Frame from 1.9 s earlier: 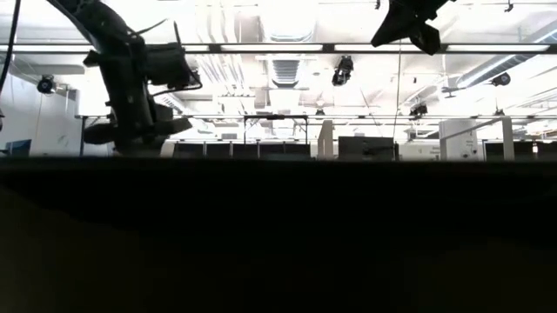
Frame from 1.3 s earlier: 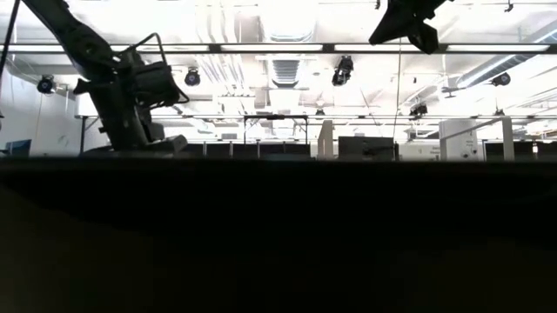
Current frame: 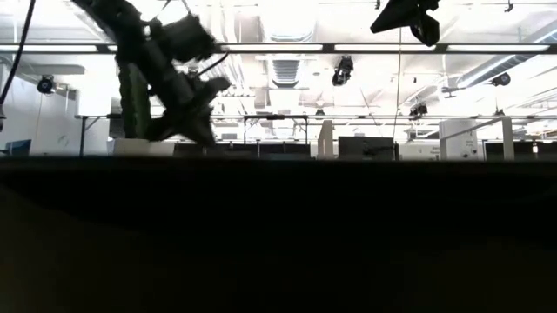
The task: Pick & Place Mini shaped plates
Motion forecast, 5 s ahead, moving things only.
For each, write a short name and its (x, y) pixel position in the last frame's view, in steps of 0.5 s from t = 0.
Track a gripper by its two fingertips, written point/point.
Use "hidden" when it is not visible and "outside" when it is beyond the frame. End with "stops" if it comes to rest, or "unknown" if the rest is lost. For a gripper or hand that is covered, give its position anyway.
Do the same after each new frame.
black oblong mini plate: (221, 153) (297, 143) hidden hidden hidden hidden hidden hidden hidden hidden hidden
robot's left gripper: (215, 151)/(215, 151) (300, 145)/(300, 145) (336, 184)/(336, 184) (328, 202)/(330, 201) (320, 168)/(323, 165) (280, 68)/(283, 65) (260, 51)/(263, 47) stops
robot's right gripper: (372, 30)/(372, 31) (372, 30)/(372, 30) (375, 34)/(375, 34) (375, 34)/(375, 34) (373, 33)/(373, 33) (374, 66)/(374, 67) (357, 123)/(353, 126) (348, 188)/(344, 189) (346, 202)/(341, 203) (349, 207)/(347, 207) (362, 190)/(362, 190)

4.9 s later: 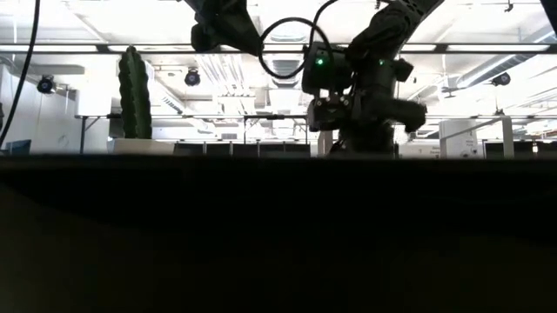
black oblong mini plate: hidden hidden hidden (420, 149) (433, 160) (439, 162) hidden hidden hidden hidden hidden
robot's right gripper: (352, 200)/(352, 200) (383, 131)/(383, 131) (408, 117)/(408, 117) (434, 144)/(434, 144) (444, 159)/(444, 159) (451, 162)/(451, 162) (453, 163)/(453, 163) (452, 164)/(454, 162) (432, 166)/(435, 165) (404, 172)/(409, 170) (418, 183)/(424, 180)

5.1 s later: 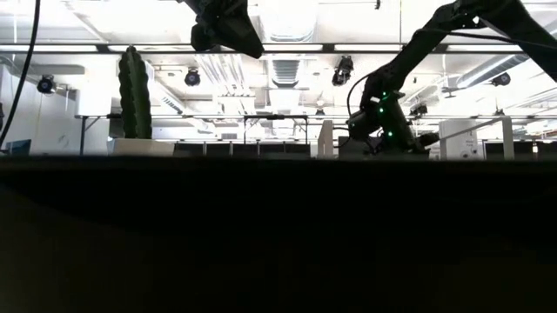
robot's left gripper: (258, 54)/(261, 51) (259, 54)/(261, 51) (259, 54)/(261, 51) (259, 54)/(261, 51) (259, 54)/(261, 51) (259, 54)/(261, 51) (259, 54)/(261, 51) (241, 60)/(242, 57) (157, 55)/(155, 49) outside outside
robot's right gripper: (420, 185)/(425, 181) (422, 189)/(427, 186) (427, 184)/(427, 184) (427, 158)/(427, 158) (445, 168)/(445, 168) (445, 176)/(446, 176) (442, 179)/(446, 176) (431, 154)/(436, 152) (396, 88)/(398, 89) (394, 59)/(396, 61) (391, 66)/(392, 68)

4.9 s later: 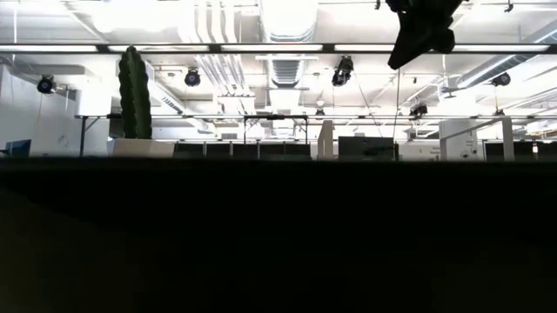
robot's left gripper: outside outside outside outside outside (176, 92)/(176, 92) (287, 157)/(287, 157) (305, 195)/(305, 195) (304, 195)/(306, 192) (306, 120)/(308, 117) (264, 13)/(266, 10)
robot's right gripper: (391, 66)/(392, 68) (391, 66)/(393, 68) (391, 66)/(393, 68) (391, 66)/(393, 68) (391, 66)/(392, 68) (390, 66)/(392, 68) (391, 66)/(392, 68) (391, 66)/(392, 68) (391, 66)/(392, 68) (390, 64)/(391, 66) (355, 69)/(355, 72)

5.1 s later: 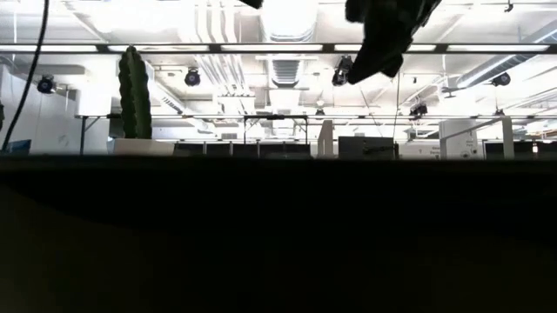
robot's left gripper: (258, 7)/(260, 4) outside stops
robot's right gripper: (350, 79)/(350, 81) (322, 109)/(322, 113) (327, 179)/(325, 181) (324, 190)/(322, 191) (332, 196)/(332, 196) (370, 101)/(370, 101) (394, 113)/(394, 113) (366, 158)/(366, 158) (357, 173)/(357, 173) (354, 172)/(359, 173) (350, 156)/(359, 159)

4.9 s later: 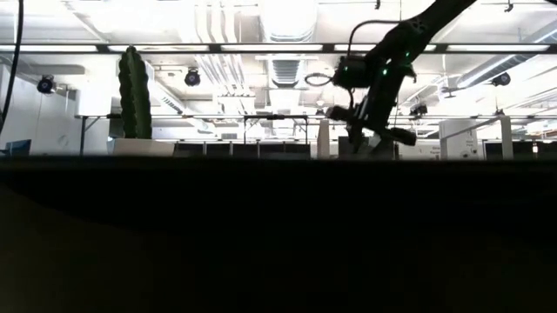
black shallow mini plate: (283, 213) (283, 213) (283, 213) (283, 213) (283, 213) (283, 213) (283, 213) (291, 192) (330, 88) (360, 8) (363, 65)
robot's right gripper: (351, 164)/(360, 166) (349, 99)/(354, 103) (364, 11)/(364, 11) outside outside (402, 10)/(386, 35) (348, 142)/(332, 160) (344, 226)/(326, 233) (345, 160)/(345, 160) (385, 18)/(385, 18) (390, 58)/(390, 58)

